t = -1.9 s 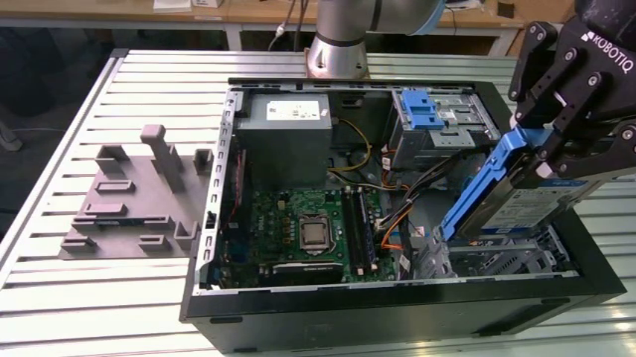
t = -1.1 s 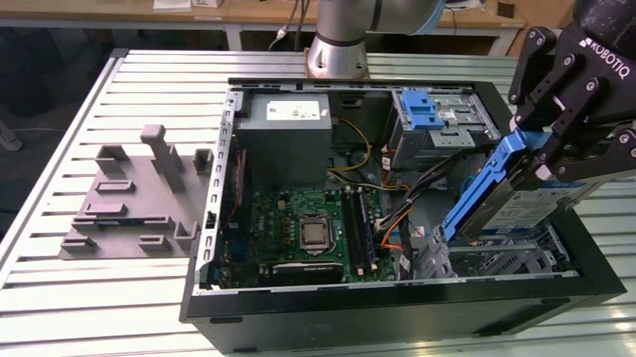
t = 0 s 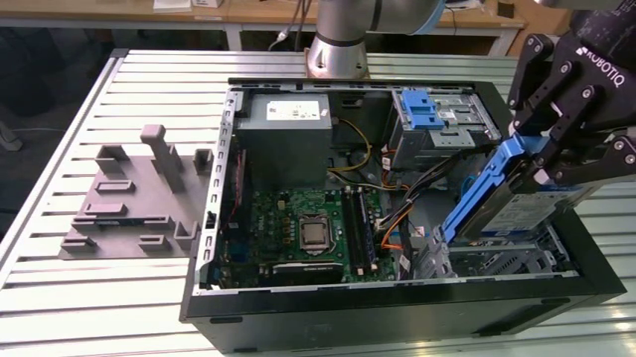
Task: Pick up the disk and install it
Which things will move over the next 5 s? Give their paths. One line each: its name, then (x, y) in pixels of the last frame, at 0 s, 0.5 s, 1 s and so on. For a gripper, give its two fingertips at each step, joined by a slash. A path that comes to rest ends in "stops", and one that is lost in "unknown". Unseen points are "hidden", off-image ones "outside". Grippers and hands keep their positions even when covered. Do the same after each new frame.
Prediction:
hard disk in blue caddy: (525, 195) (523, 197) (522, 198) (520, 200) (518, 202) (516, 204) (514, 206) (512, 207) (510, 209) (508, 211) (488, 233)
gripper: (509, 162)/(522, 186) (507, 164)/(520, 188) (505, 166)/(518, 190) (503, 170)/(515, 193) (501, 172)/(513, 196) (499, 175)/(511, 199) (496, 178)/(508, 202) (494, 182)/(505, 205) (492, 185)/(503, 208) (489, 188)/(500, 211) (487, 190)/(498, 214)

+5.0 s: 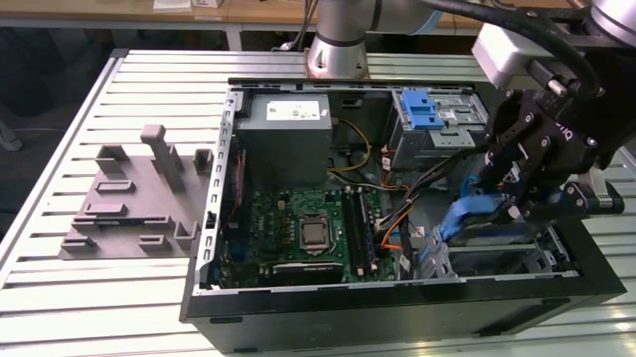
hard disk in blue caddy: (488, 233) (472, 250) (466, 257) stops
gripper: (487, 190)/(498, 214) (484, 187)/(499, 221) (484, 195)/(494, 218) (485, 202)/(490, 214) (486, 210)/(486, 211) (484, 212)/(484, 212) (484, 213)/(484, 213) (484, 214)/(484, 214) (487, 214)/(487, 214) (493, 213)/(493, 213) (500, 211)/(500, 211)

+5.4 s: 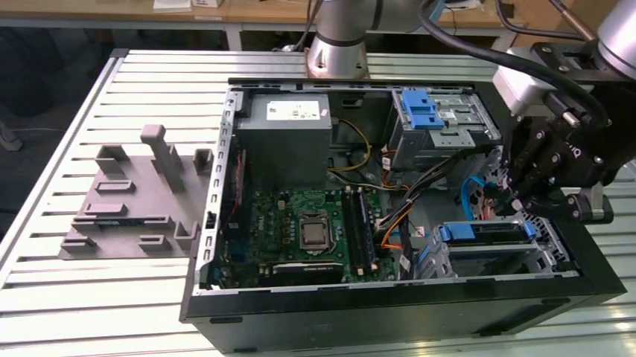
gripper: (504, 209)/(505, 210) (515, 207)/(515, 207) (524, 204)/(524, 204) (527, 201)/(527, 201) (527, 198)/(527, 198) (525, 191)/(525, 191) (521, 183)/(522, 184) (520, 181)/(520, 181) (516, 175)/(520, 184) stops

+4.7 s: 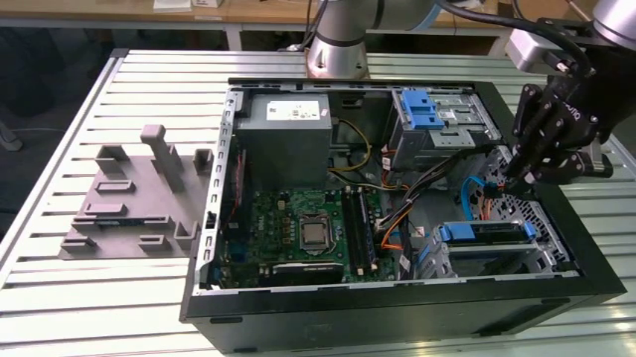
gripper: (513, 175)/(520, 188) (510, 174)/(516, 187) (510, 177)/(516, 189) (510, 179)/(516, 192) (512, 185)/(514, 189) (511, 185)/(513, 189) (508, 186)/(510, 190) (509, 187)/(511, 191) (508, 191)/(511, 195) (508, 197)/(511, 201) (511, 202)/(513, 206)

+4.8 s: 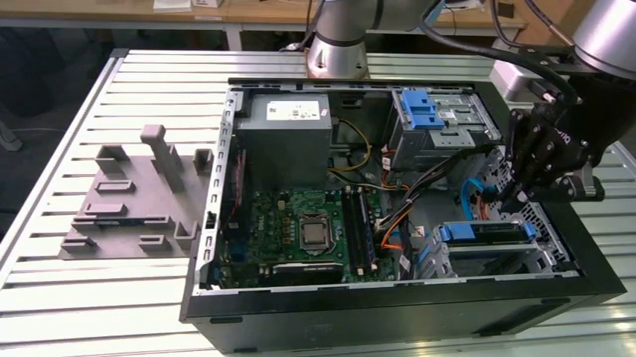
gripper: (510, 201)/(512, 205) (512, 205)/(515, 210) (514, 209)/(517, 214) (510, 210)/(513, 214) (509, 210)/(511, 215) (508, 213)/(510, 218) stops

